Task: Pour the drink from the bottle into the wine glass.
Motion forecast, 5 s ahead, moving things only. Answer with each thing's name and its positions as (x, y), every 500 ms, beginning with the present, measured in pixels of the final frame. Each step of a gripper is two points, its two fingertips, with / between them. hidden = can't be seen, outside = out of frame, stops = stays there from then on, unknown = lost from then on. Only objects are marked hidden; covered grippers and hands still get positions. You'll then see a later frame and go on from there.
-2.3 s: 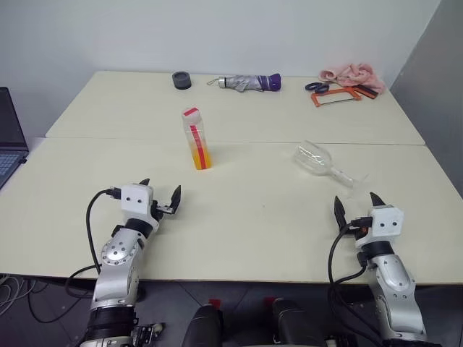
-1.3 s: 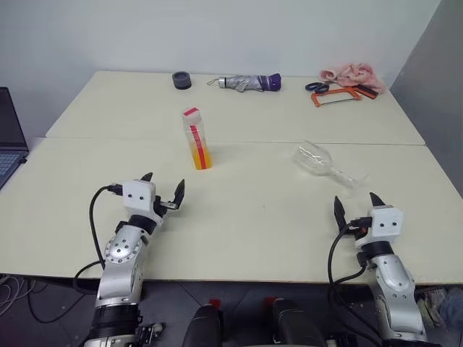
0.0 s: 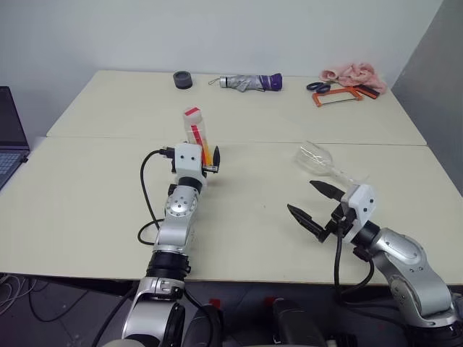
clear bottle with orange drink: (198, 140) (198, 140) (198, 140) (198, 140) (198, 140) (199, 139) (212, 142) (228, 163) (247, 179) (260, 185) (263, 187)
bottle cap with red stripe: (192, 114) (192, 114) (192, 114) (192, 114) (192, 114) (194, 114) (208, 116) (224, 136) (247, 153) (263, 161) (266, 165)
left gripper: (184, 144)/(217, 145) (181, 135)/(215, 135) (178, 126)/(211, 126) (178, 122)/(212, 122) (179, 121)/(211, 121) (184, 122)/(207, 122) (201, 123)/(221, 125) (226, 141)/(242, 149) (256, 160)/(265, 172) (270, 169)/(276, 184) (273, 171)/(279, 188)
right gripper: (287, 204)/(310, 181) (283, 202)/(304, 178) (277, 202)/(296, 176) (275, 202)/(294, 176) (276, 202)/(295, 176) (277, 202)/(296, 177) (277, 203)/(296, 178) (279, 201)/(300, 177) (270, 194)/(291, 167) (253, 175)/(276, 147) (251, 173)/(267, 149)

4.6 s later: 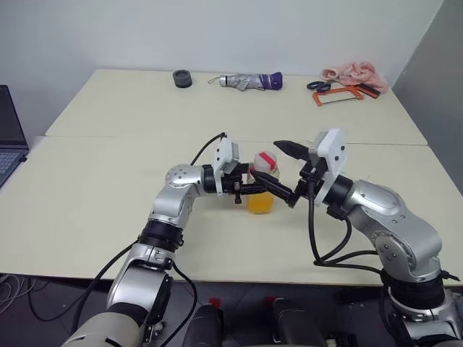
clear bottle with orange drink: (263, 186) (263, 187) (262, 188) (262, 184) (263, 182) (264, 182) (264, 181) (265, 177) (269, 175) (269, 174) (265, 174)
bottle cap with red stripe: (265, 162) (266, 165) (266, 166) (267, 161) (269, 160) (269, 159) (268, 159) (270, 154) (274, 153) (275, 152) (269, 150)
left gripper: (272, 170)/(278, 187) (273, 172)/(279, 189) (274, 172)/(280, 190) (274, 167)/(281, 185) (275, 167)/(281, 184) (275, 167)/(281, 184) (275, 166)/(281, 184) (277, 161)/(283, 178) (281, 160)/(288, 178) (282, 160)/(288, 177) (276, 159)/(283, 175)
right gripper: (250, 171)/(273, 142) (251, 174)/(266, 150) (253, 175)/(259, 155) (251, 179)/(272, 152) (246, 162)/(276, 141) (248, 161)/(268, 143) (251, 166)/(258, 148) (251, 171)/(276, 148) (249, 151)/(285, 134) (257, 147)/(279, 138) (255, 154)/(264, 140)

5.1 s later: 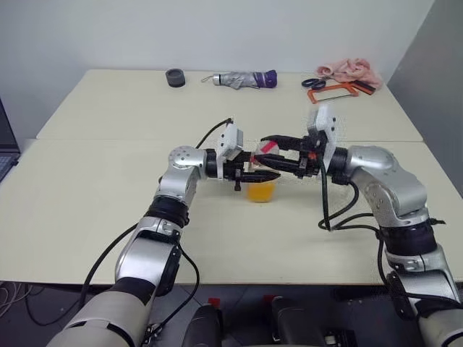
right gripper: (254, 156)/(260, 140) (263, 159)/(283, 131) (253, 160)/(277, 130) (258, 152)/(285, 127) (265, 158)/(292, 133) (267, 159)/(292, 134) (255, 155)/(281, 129) (258, 156)/(284, 131) (260, 158)/(286, 134) (262, 160)/(288, 137) (265, 161)/(290, 137)

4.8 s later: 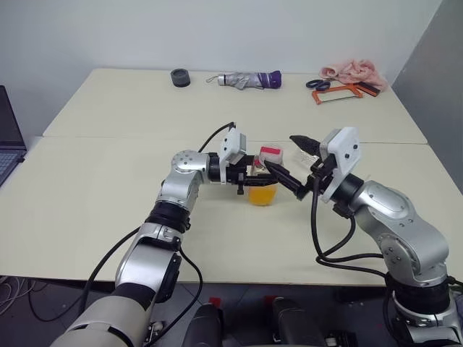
clear bottle with orange drink: (266, 177) (266, 177) (266, 177) (266, 177) (267, 178) (267, 178) (268, 178) (268, 179) (268, 179) (263, 178) (256, 174)
bottle cap with red stripe: (271, 154) (271, 154) (271, 154) (271, 154) (271, 154) (272, 154) (273, 154) (272, 155) (276, 148) (310, 160) (347, 199)
left gripper: (278, 163)/(284, 179) (278, 163)/(284, 179) (278, 163)/(284, 179) (278, 163)/(284, 179) (278, 163)/(284, 179) (279, 163)/(285, 179) (279, 163)/(286, 179) (279, 164)/(286, 181) (279, 164)/(286, 181) (274, 163)/(281, 179) (267, 159)/(274, 174)
right gripper: (264, 160)/(289, 137) (265, 161)/(290, 137) (268, 162)/(294, 139) (267, 165)/(291, 142) (267, 172)/(290, 145) (265, 167)/(287, 139) (260, 163)/(281, 134) (262, 158)/(272, 142) (266, 150)/(277, 135) (300, 161)/(313, 149) (337, 196)/(351, 190)

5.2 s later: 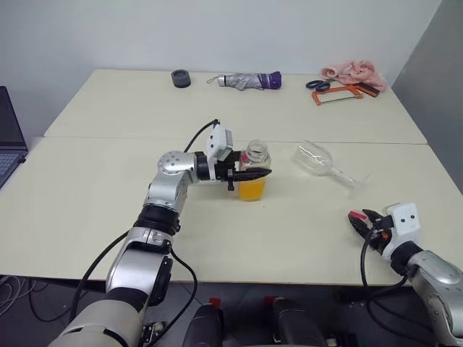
clear bottle with orange drink: (254, 171) (219, 161) (176, 148) (148, 142) stops
left gripper: (265, 156)/(272, 171) (223, 144)/(235, 154) (171, 130)/(189, 135) (137, 124)/(158, 126) (135, 135)/(166, 140) (133, 150)/(165, 154) (130, 166)/(162, 170) (173, 167)/(198, 180) (216, 168)/(234, 190) (224, 167)/(242, 189) (228, 166)/(247, 189)
right gripper: (348, 214)/(362, 210) (304, 203)/(322, 191) (249, 189)/(267, 168) (212, 179)/(231, 153) (212, 181)/(231, 154) (221, 188)/(239, 163) (236, 197)/(255, 173) (277, 186)/(299, 163) (318, 174)/(343, 154) (327, 181)/(341, 160) (333, 179)/(338, 166)

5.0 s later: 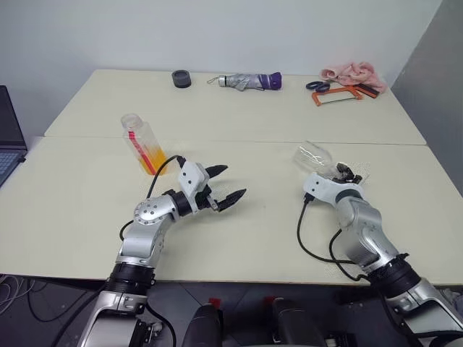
clear bottle with orange drink: (145, 145) (145, 145) (142, 146) (142, 146) (135, 150) (140, 147) stops
clear wine glass: (328, 166) (326, 165) (302, 160) (280, 159) (280, 175) (242, 153) stops
left gripper: (228, 166)/(247, 189) (230, 165)/(248, 187) (226, 175)/(242, 198) (223, 189)/(234, 213) (213, 178)/(228, 202) (190, 167)/(210, 187) (185, 160)/(207, 182) (184, 154)/(207, 178) (185, 150)/(209, 175) (186, 155)/(209, 181) (148, 188)/(177, 197)
right gripper: (333, 179)/(338, 166) (331, 173)/(336, 167) (303, 170)/(310, 167) (276, 173)/(285, 171) (271, 185)/(280, 185) (236, 163)/(246, 162) (232, 167)/(244, 164) (231, 172)/(243, 165) (227, 179)/(245, 166) (236, 191)/(255, 174) (258, 226)/(273, 198)

